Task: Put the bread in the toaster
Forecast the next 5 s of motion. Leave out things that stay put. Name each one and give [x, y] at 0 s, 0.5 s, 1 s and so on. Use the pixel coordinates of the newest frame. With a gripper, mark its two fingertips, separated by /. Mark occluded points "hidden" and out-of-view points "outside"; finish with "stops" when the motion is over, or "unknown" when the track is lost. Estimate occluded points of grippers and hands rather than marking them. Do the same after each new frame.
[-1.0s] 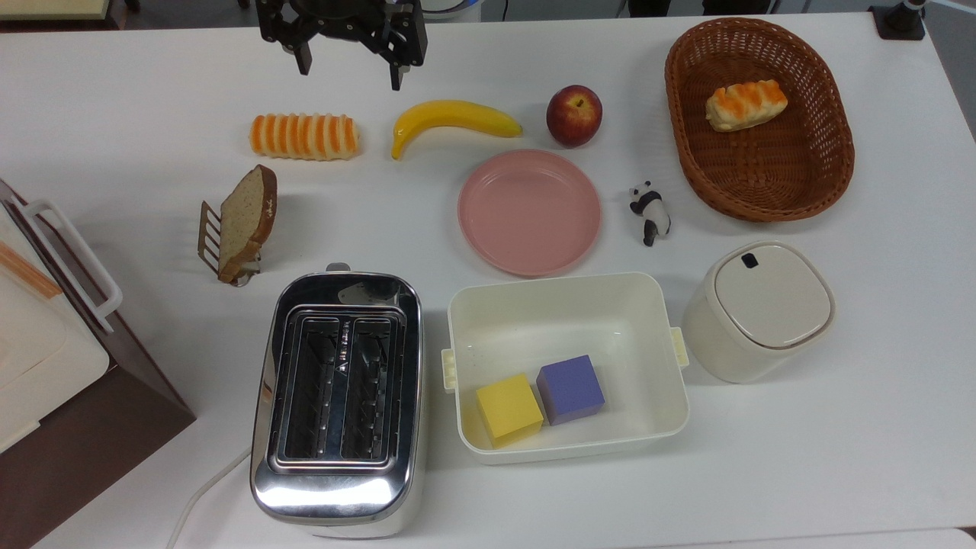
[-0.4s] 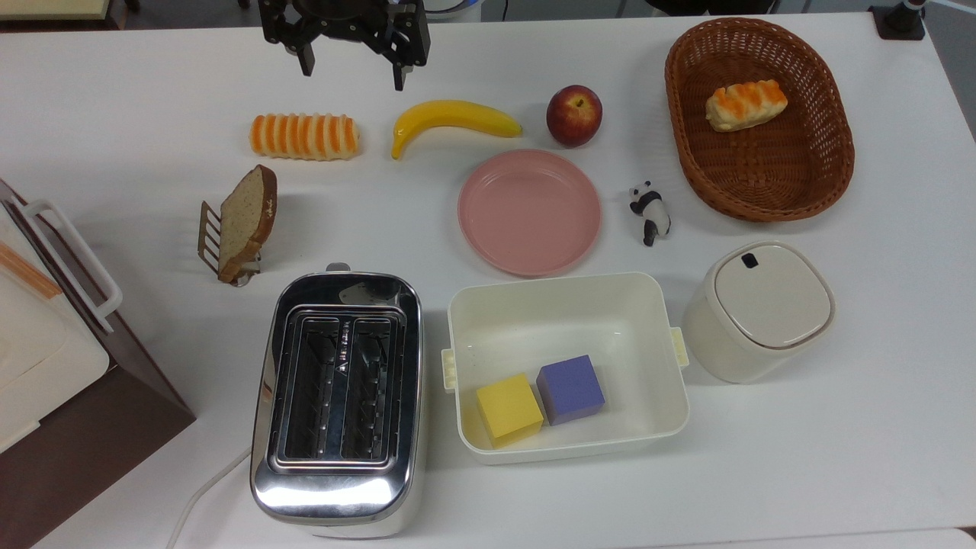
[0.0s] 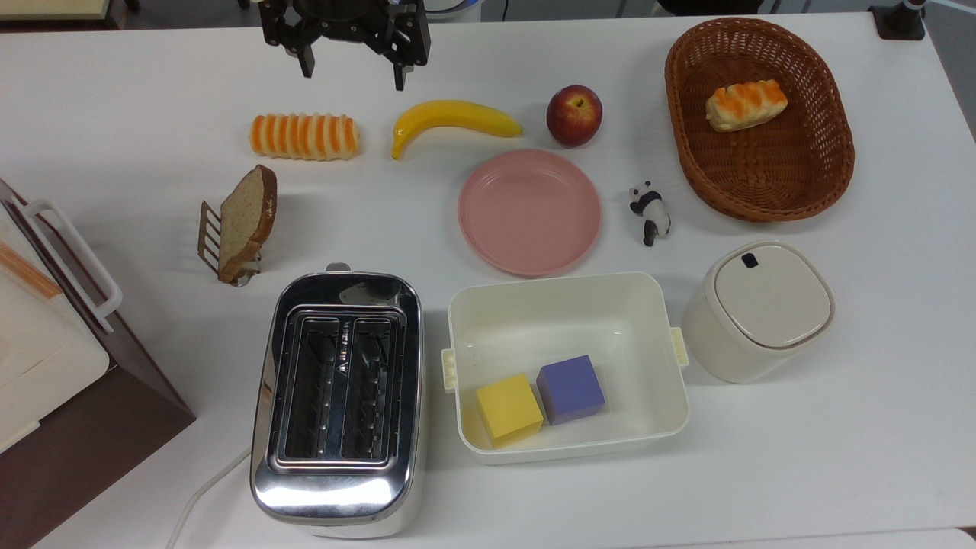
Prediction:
slice of brown bread: [247, 224] [247, 224] [247, 224] [247, 224] [245, 226] [242, 229] [196, 212] [208, 241] [269, 299] [310, 352] [313, 382]
gripper: [313, 71]/[397, 82] [287, 77]/[372, 86] [259, 140]/[338, 150] [232, 196]/[305, 207] [249, 204]/[281, 208] [252, 202]/[258, 203] [206, 168]/[214, 169] [214, 178]/[222, 180] [294, 249]/[302, 251] [306, 277]/[318, 279] [265, 257]/[342, 275]

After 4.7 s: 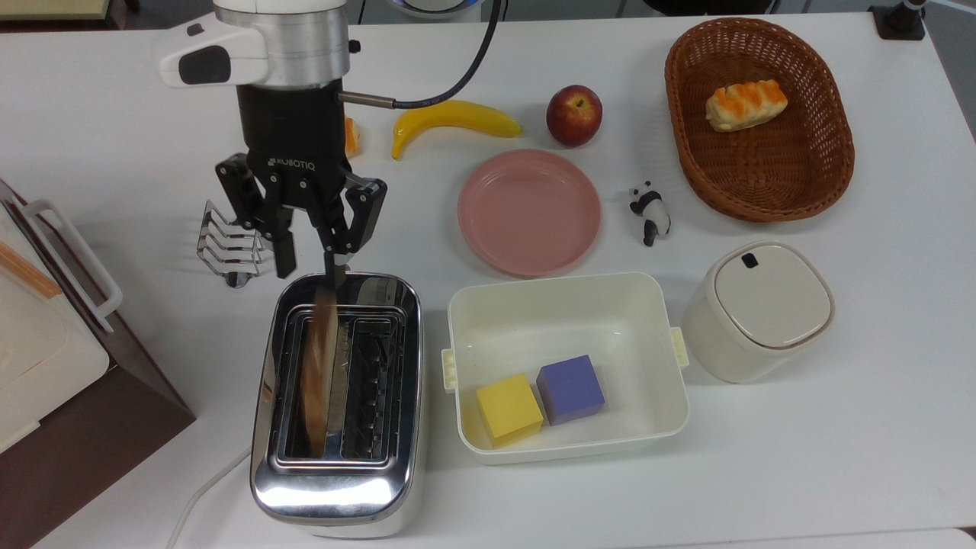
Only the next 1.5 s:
slice of brown bread: [320, 372] [307, 391] stops
gripper: [291, 274]/[331, 283] [264, 230]/[351, 251] [332, 62]/[419, 77] [355, 14]/[440, 20]

